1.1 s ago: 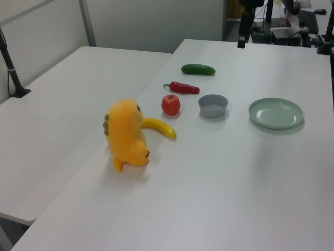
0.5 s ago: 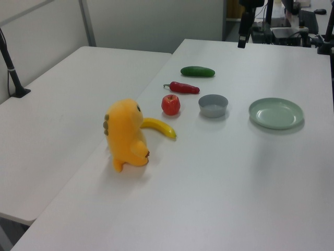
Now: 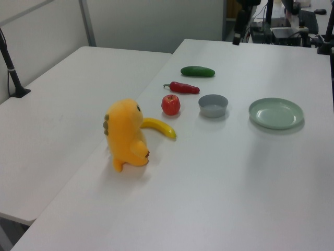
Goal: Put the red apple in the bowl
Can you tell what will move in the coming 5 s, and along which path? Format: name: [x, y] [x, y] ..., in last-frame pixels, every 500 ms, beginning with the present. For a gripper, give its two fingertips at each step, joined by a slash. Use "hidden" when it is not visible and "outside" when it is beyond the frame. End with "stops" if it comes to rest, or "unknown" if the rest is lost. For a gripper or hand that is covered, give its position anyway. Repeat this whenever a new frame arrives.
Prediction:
red apple: [171, 105] [171, 105] [171, 105] [171, 105] [171, 105] [171, 105] [171, 105] [170, 104] [169, 101] [172, 71] [198, 56]
gripper: [241, 38]/[236, 45] [211, 21]/[203, 28] [187, 44]/[179, 52] [180, 70]/[172, 80] [176, 84]/[168, 96] [173, 91]/[165, 103] [173, 94]/[165, 107] [172, 98]/[166, 109] [171, 96]/[165, 107] [172, 63]/[165, 73] [200, 46]/[192, 55]

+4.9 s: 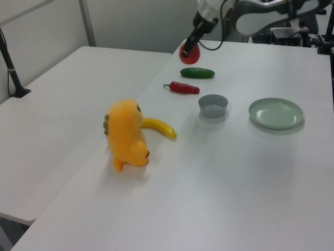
red apple: [189, 53] [224, 64] [231, 83] [220, 93] [214, 101] stops
gripper: [193, 46]/[184, 56] [224, 56]/[219, 67] [231, 76]/[228, 87] [217, 85]/[214, 95] [214, 96]/[211, 107] [214, 94]/[212, 107] [212, 78]/[208, 92] [226, 42]/[219, 55] [255, 32]/[243, 40] [263, 33]/[253, 43] [249, 32]/[243, 41]

